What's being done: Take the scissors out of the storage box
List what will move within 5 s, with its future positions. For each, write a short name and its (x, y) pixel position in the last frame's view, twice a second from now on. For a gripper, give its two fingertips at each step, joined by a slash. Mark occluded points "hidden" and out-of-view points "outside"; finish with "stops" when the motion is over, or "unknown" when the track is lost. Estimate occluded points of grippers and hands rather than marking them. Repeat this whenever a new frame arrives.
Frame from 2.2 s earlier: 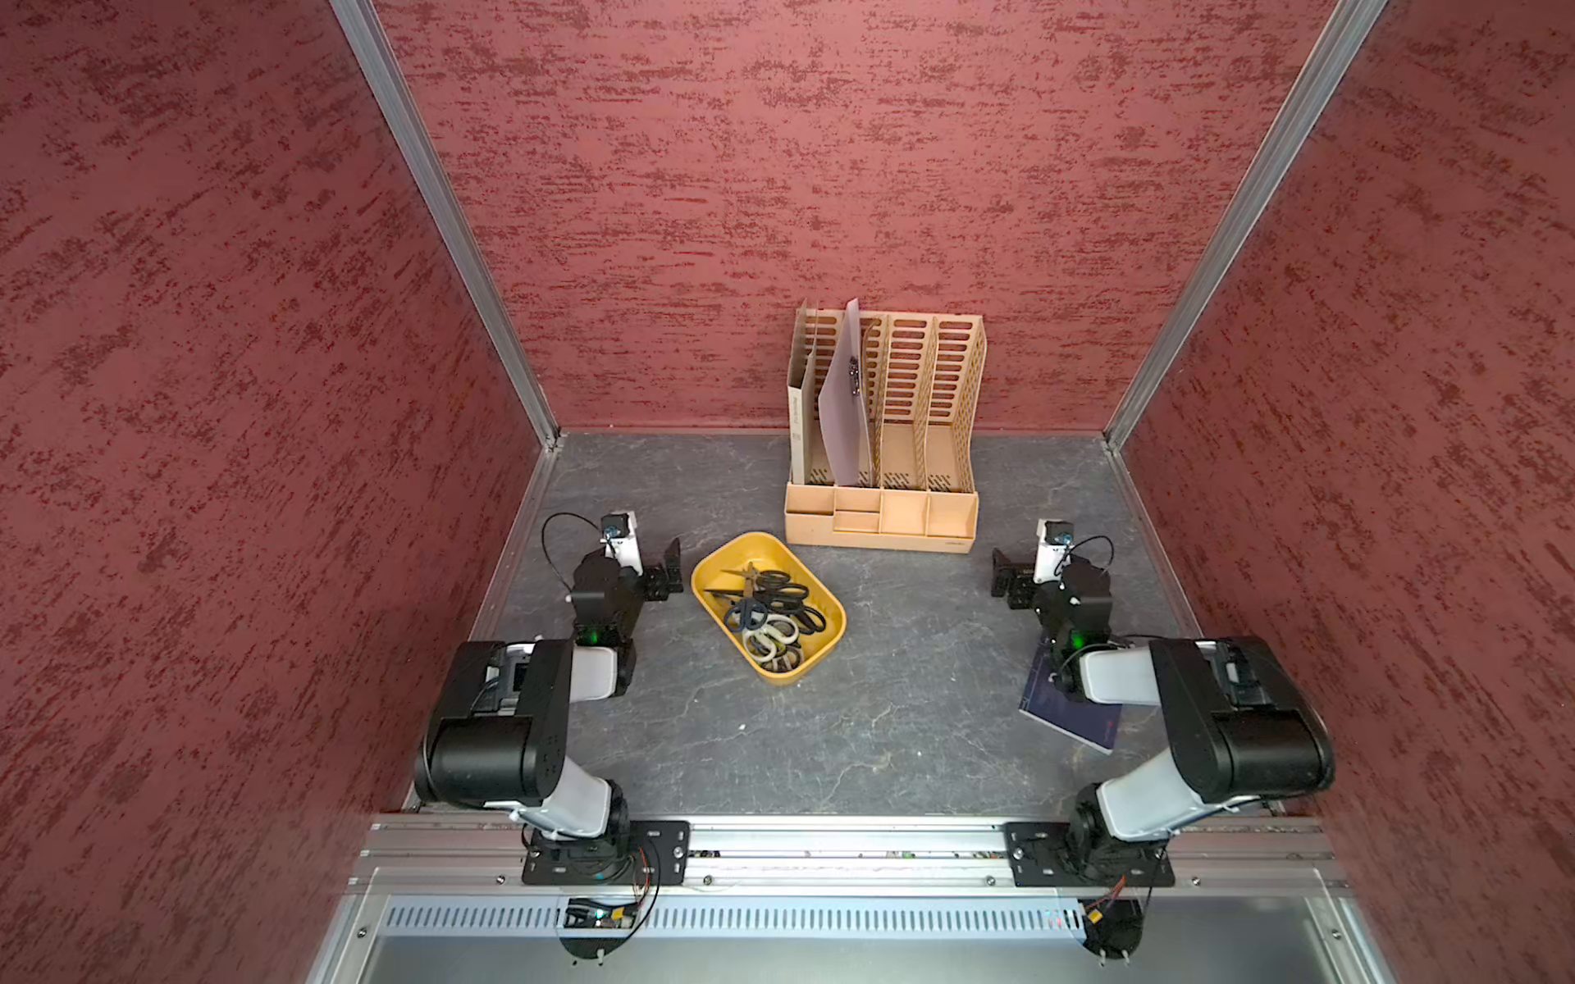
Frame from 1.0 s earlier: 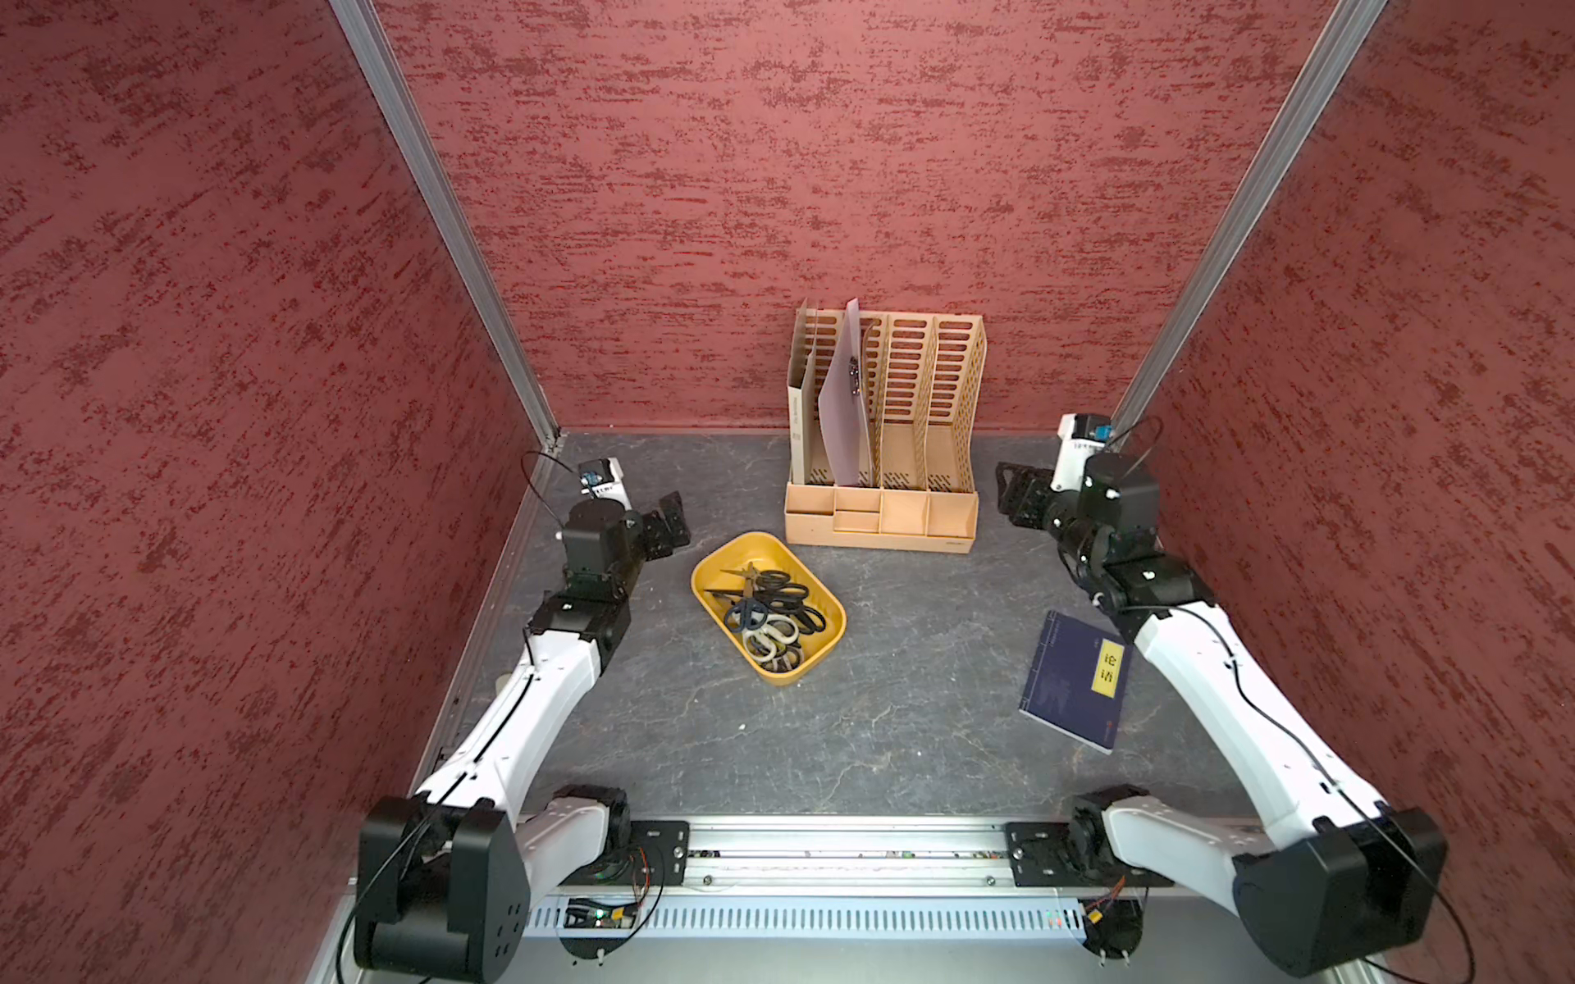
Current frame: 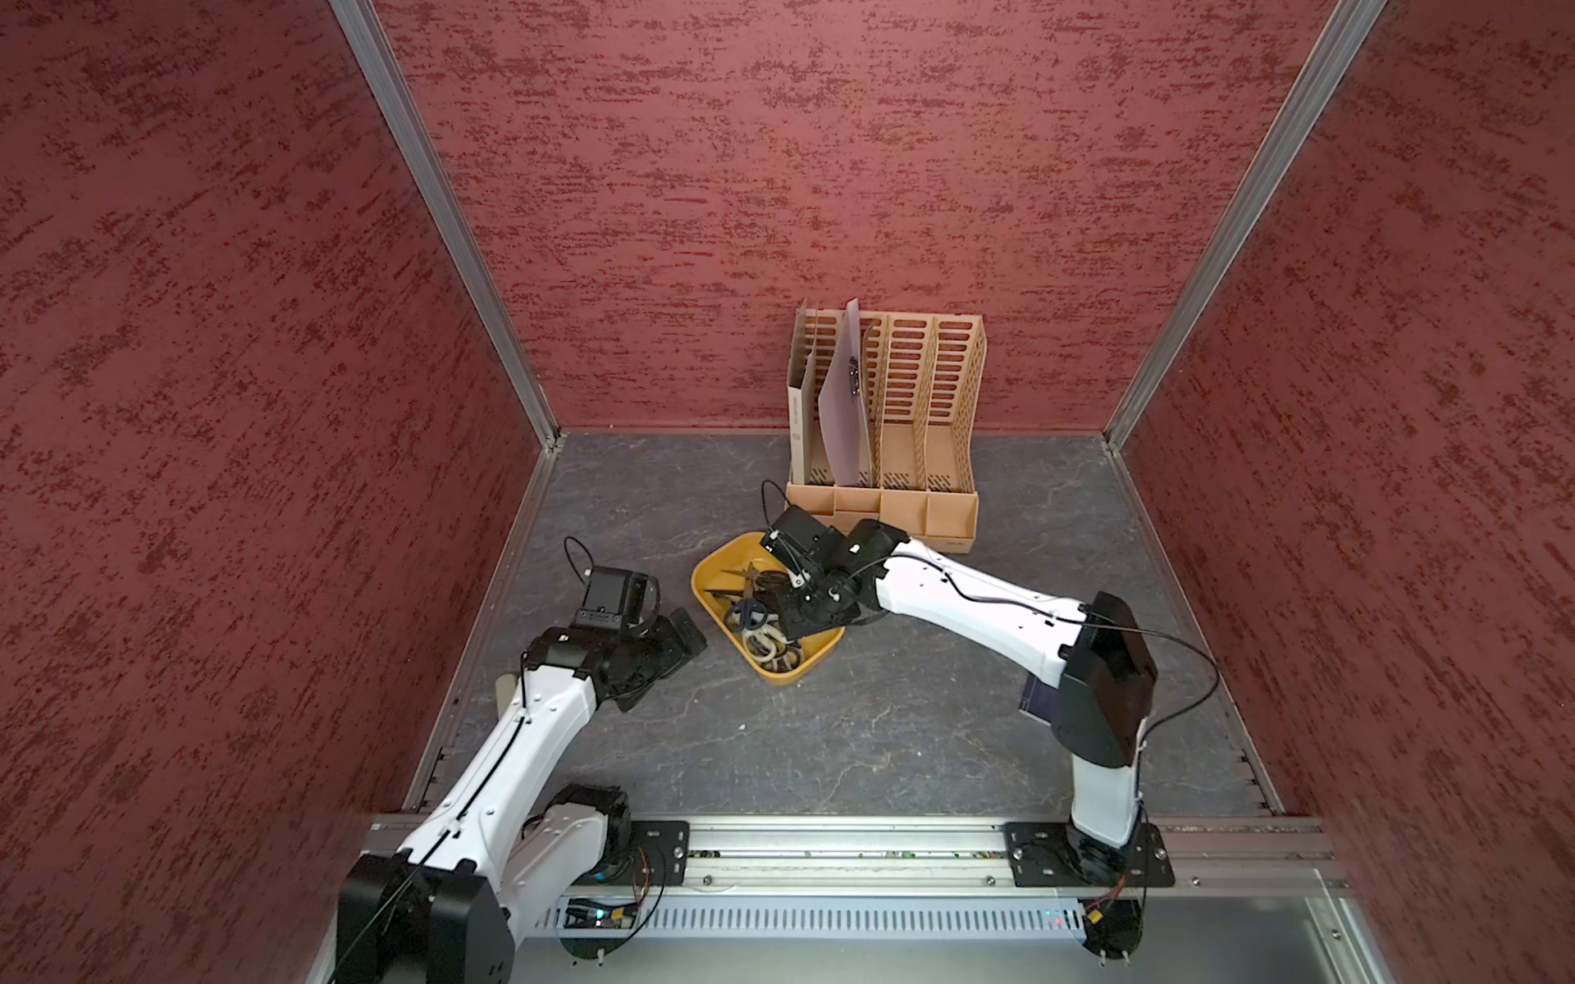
cream-handled scissors: (763, 630) (763, 630) (763, 630) (766, 630) (779, 636) (836, 627) (932, 597) (942, 628) stops
robot's left gripper: (654, 680)/(703, 640) (643, 670)/(691, 629) (644, 669)/(692, 628) (643, 663)/(690, 623) (648, 655)/(694, 616) (655, 640)/(699, 601) (684, 639)/(730, 601) (681, 632)/(726, 592) (674, 638)/(721, 599) stops
robot's right gripper: (784, 625)/(812, 616) (782, 629)/(803, 620) (789, 627)/(799, 623) (803, 628)/(807, 626) (836, 634)/(840, 633) (844, 632)/(848, 631) (983, 621)/(988, 622) (986, 653)/(990, 654) (974, 656)/(980, 657) (934, 609)/(954, 615) (816, 605)/(836, 607)

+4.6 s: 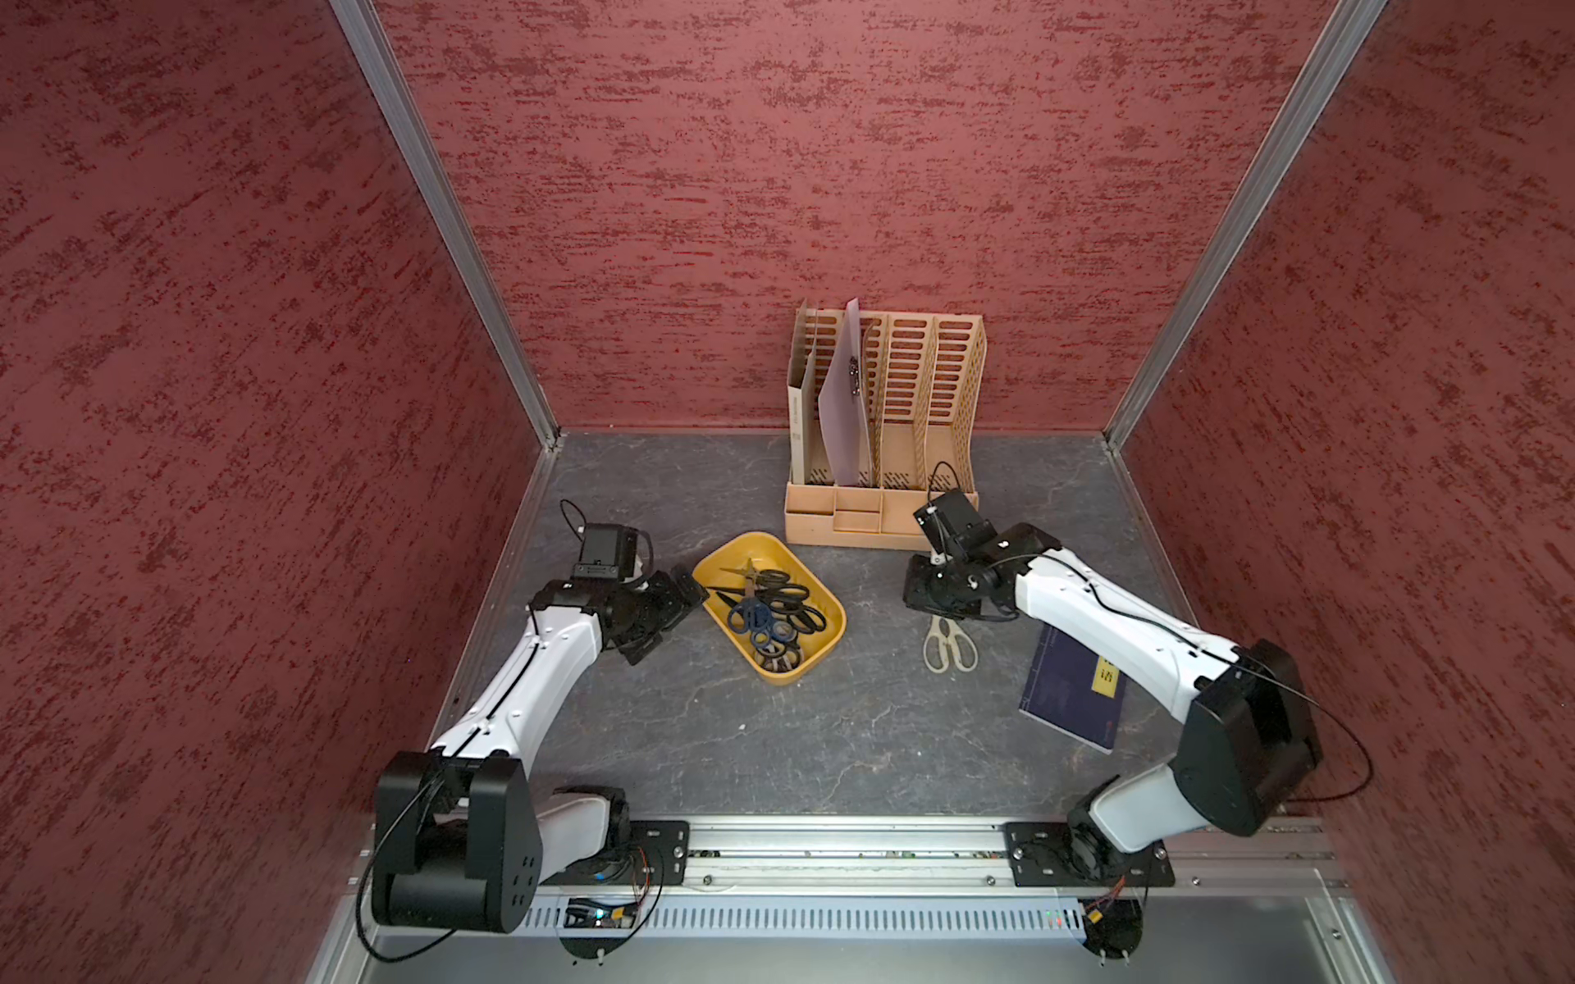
large blue-handled scissors: (758, 613) (758, 613) (758, 613) (758, 613) (759, 613) (767, 618) (808, 642) (912, 695) (956, 739) (977, 758) (977, 758)
robot's left gripper: (663, 636)/(707, 595) (665, 636)/(709, 596) (663, 639)/(709, 601) (661, 642)/(707, 605) (658, 644)/(706, 608) (665, 644)/(711, 608) (679, 650)/(726, 612) (710, 672)/(763, 640) (699, 689)/(753, 655) (696, 703)/(750, 669) (692, 704)/(748, 671)
robot's right gripper: (903, 598)/(924, 603) (793, 609)/(813, 610) (761, 604)/(777, 605) (760, 614)/(770, 614) (768, 617)/(772, 617) (787, 630)/(790, 630) (838, 654)/(841, 654) (948, 714)/(952, 714) (988, 757)/(991, 757) (1000, 774)/(1001, 774) (968, 734)/(969, 734)

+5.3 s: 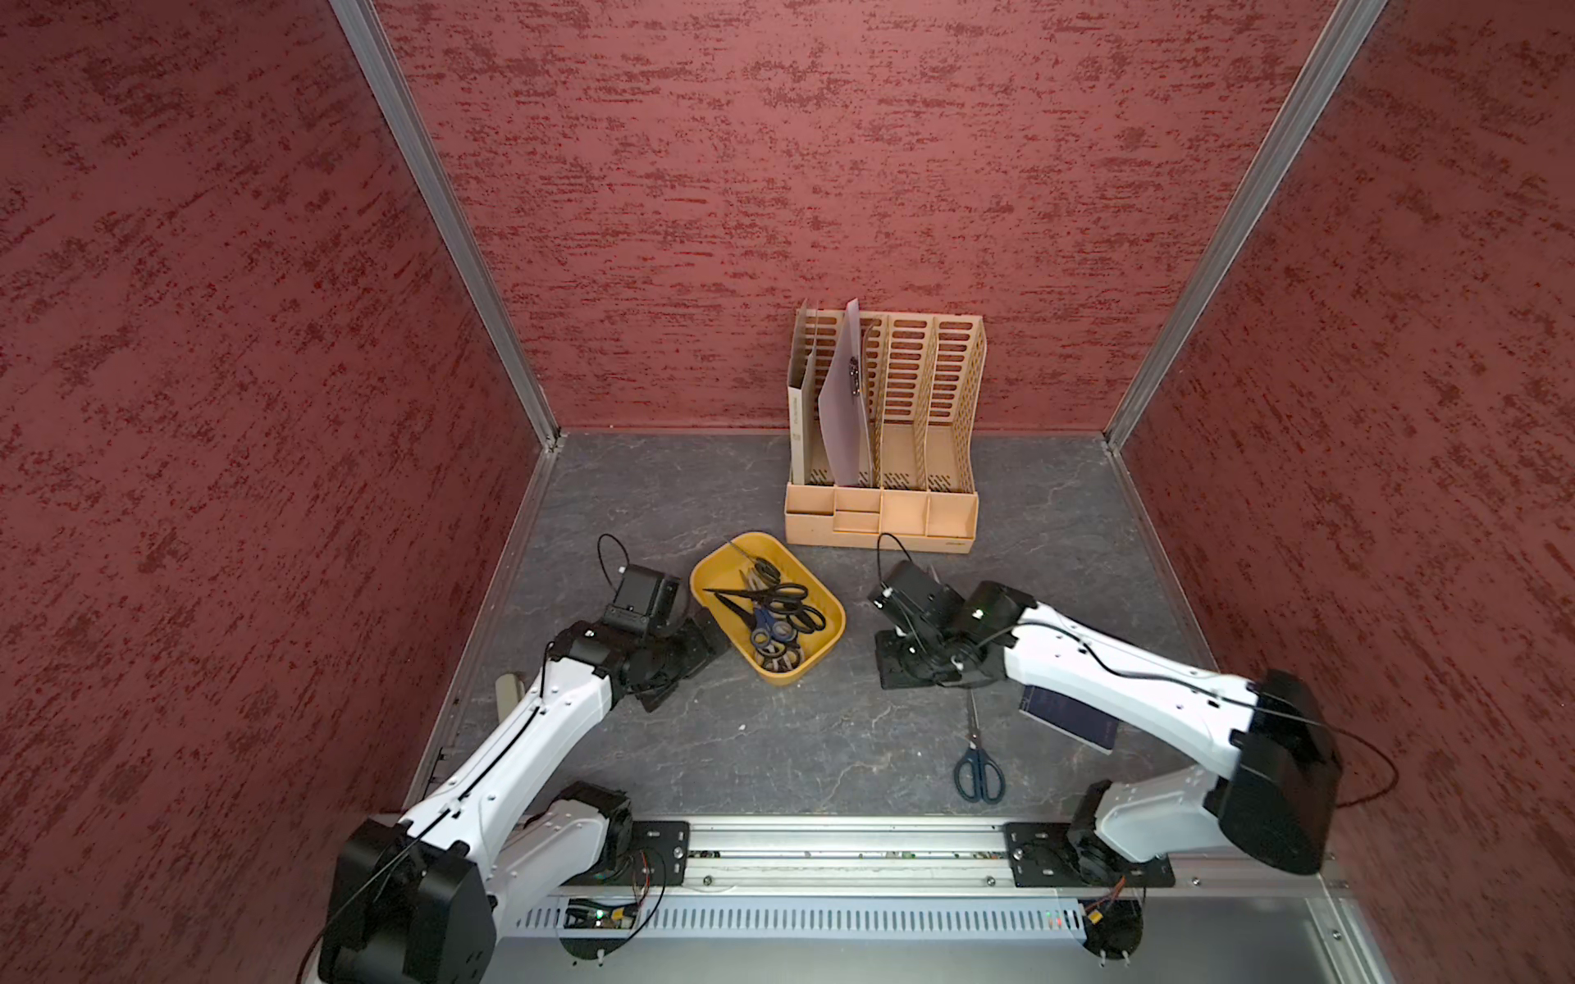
small blue-handled scissors: (765, 620) (765, 620) (765, 620) (765, 620) (765, 620) (765, 620) (765, 620) (762, 633) (766, 639) (809, 633) (883, 626)
robot's left gripper: (679, 681)/(728, 641) (673, 655)/(719, 618) (669, 654)/(714, 616) (670, 656)/(714, 618) (668, 652)/(712, 614) (663, 650)/(707, 613) stops
robot's right gripper: (888, 670)/(890, 670) (792, 635)/(809, 633) (776, 631)/(793, 629) (780, 632)/(796, 630) (771, 633)/(792, 630) (765, 635)/(776, 635) (767, 634)/(773, 634) (780, 653)/(785, 653) (771, 667)/(776, 668) (833, 637)/(838, 637) (906, 639)/(911, 637)

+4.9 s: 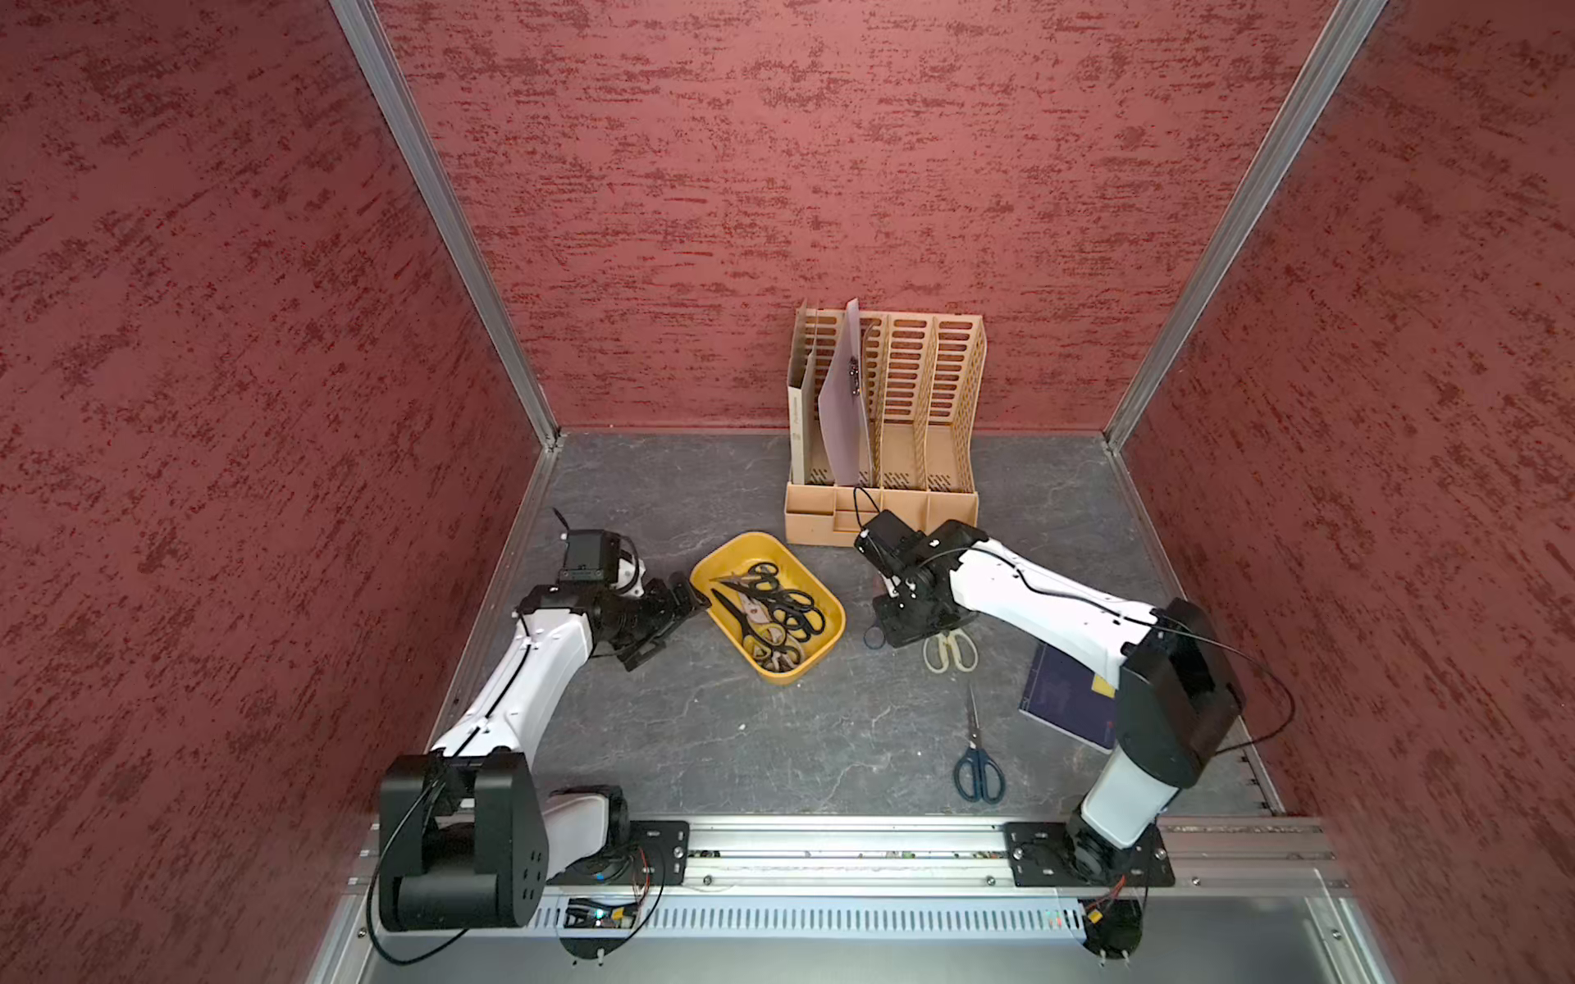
yellow-and-black scissors: (758, 632) (758, 632) (758, 632) (758, 632) (758, 632) (758, 631) (758, 630) (757, 622) (753, 612) (776, 617) (834, 644)
robot's right gripper: (904, 633)/(908, 631) (902, 652)/(907, 650) (894, 651)/(910, 645) (841, 604)/(858, 601) (773, 628)/(787, 625) (777, 634)/(793, 632) (773, 630)/(785, 628) (776, 629)/(781, 628) (773, 615)/(778, 614) (789, 627)/(794, 627) (880, 659)/(886, 659)

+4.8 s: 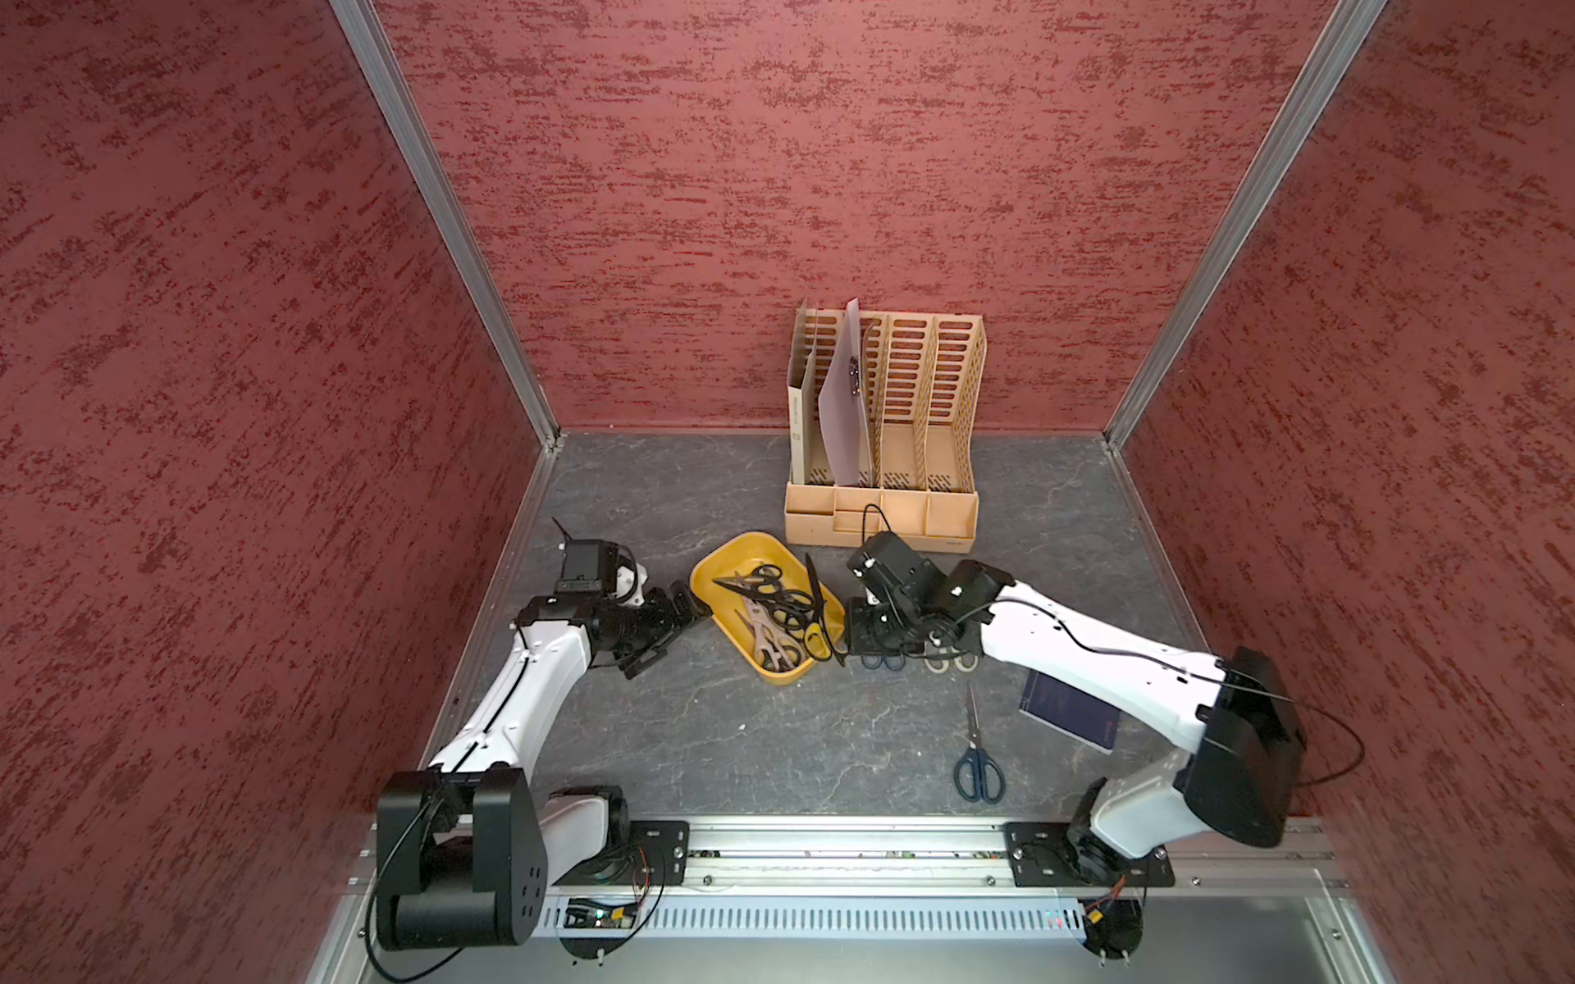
yellow storage box: (768, 605) (768, 605) (768, 605) (768, 605) (768, 605) (770, 605) (780, 607) (764, 607) (708, 603) (690, 603) (687, 603)
yellow-and-black scissors: (822, 622) (858, 688) (887, 742) (894, 748) stops
all-black scissors: (780, 605) (780, 605) (780, 605) (780, 605) (780, 605) (782, 606) (792, 614) (778, 619) (725, 612) (707, 607) (704, 605)
robot's left gripper: (668, 650)/(711, 612) (691, 650)/(735, 617) (687, 657)/(732, 624) (684, 657)/(729, 622) (684, 656)/(728, 622) (697, 659)/(745, 630) (730, 617)/(750, 609) (717, 609)/(722, 608) (634, 600)/(655, 597) (595, 565)/(629, 561) (663, 633)/(699, 620)
robot's right gripper: (848, 639)/(854, 639) (918, 716)/(924, 717) (908, 766)/(914, 766) (916, 776)/(922, 777) (909, 777)/(932, 780) (887, 693)/(916, 698) (869, 617)/(895, 617) (825, 601)/(845, 600) (777, 601)/(795, 600) (776, 599)/(793, 598) (800, 620)/(818, 620)

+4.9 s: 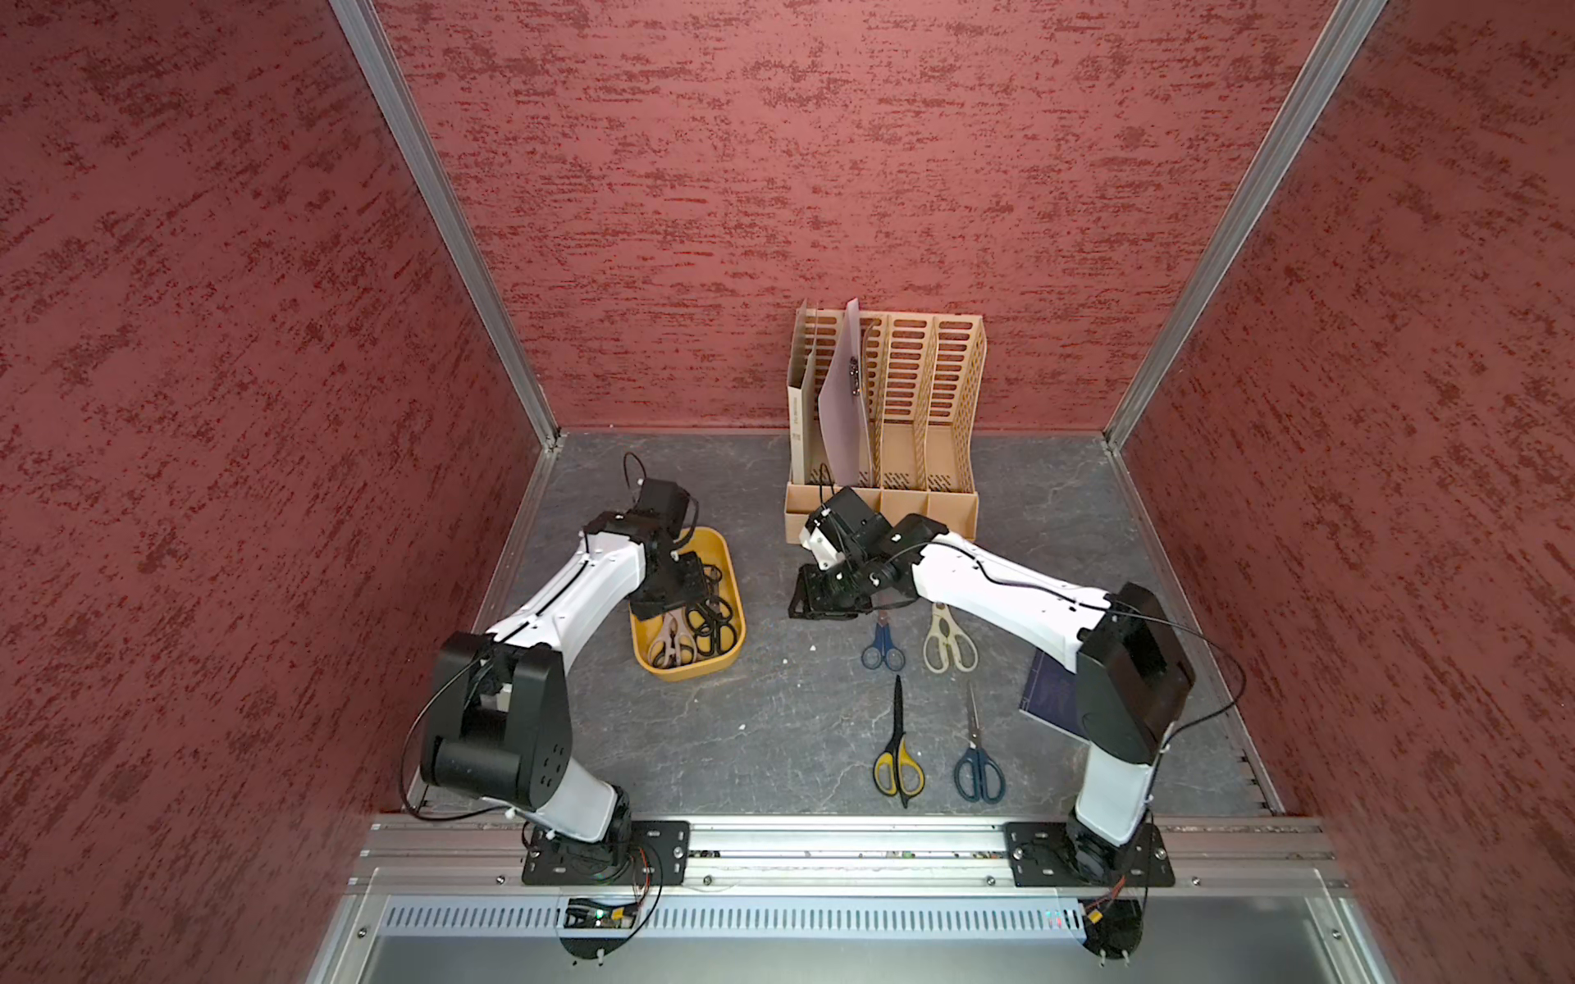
all-black scissors: (704, 605) (704, 605) (704, 605) (705, 605) (710, 605) (736, 605) (811, 619) (828, 622) stops
robot's left gripper: (664, 608)/(700, 596) (679, 625)/(699, 616) (686, 621)/(701, 615) (689, 622)/(697, 619) (686, 614)/(691, 613) (719, 620)/(724, 620) (803, 621)/(808, 623) (813, 627)/(817, 629) (809, 628)/(817, 632) (777, 586)/(800, 591) (690, 588)/(712, 579)
robot's right gripper: (792, 612)/(809, 612) (817, 643)/(835, 644) (828, 637)/(845, 638) (832, 634)/(849, 635) (825, 621)/(842, 623) (833, 612)/(850, 614) (886, 602)/(904, 605) (901, 603)/(919, 606) (902, 604)/(921, 607) (893, 597)/(911, 601) (876, 582)/(893, 585)

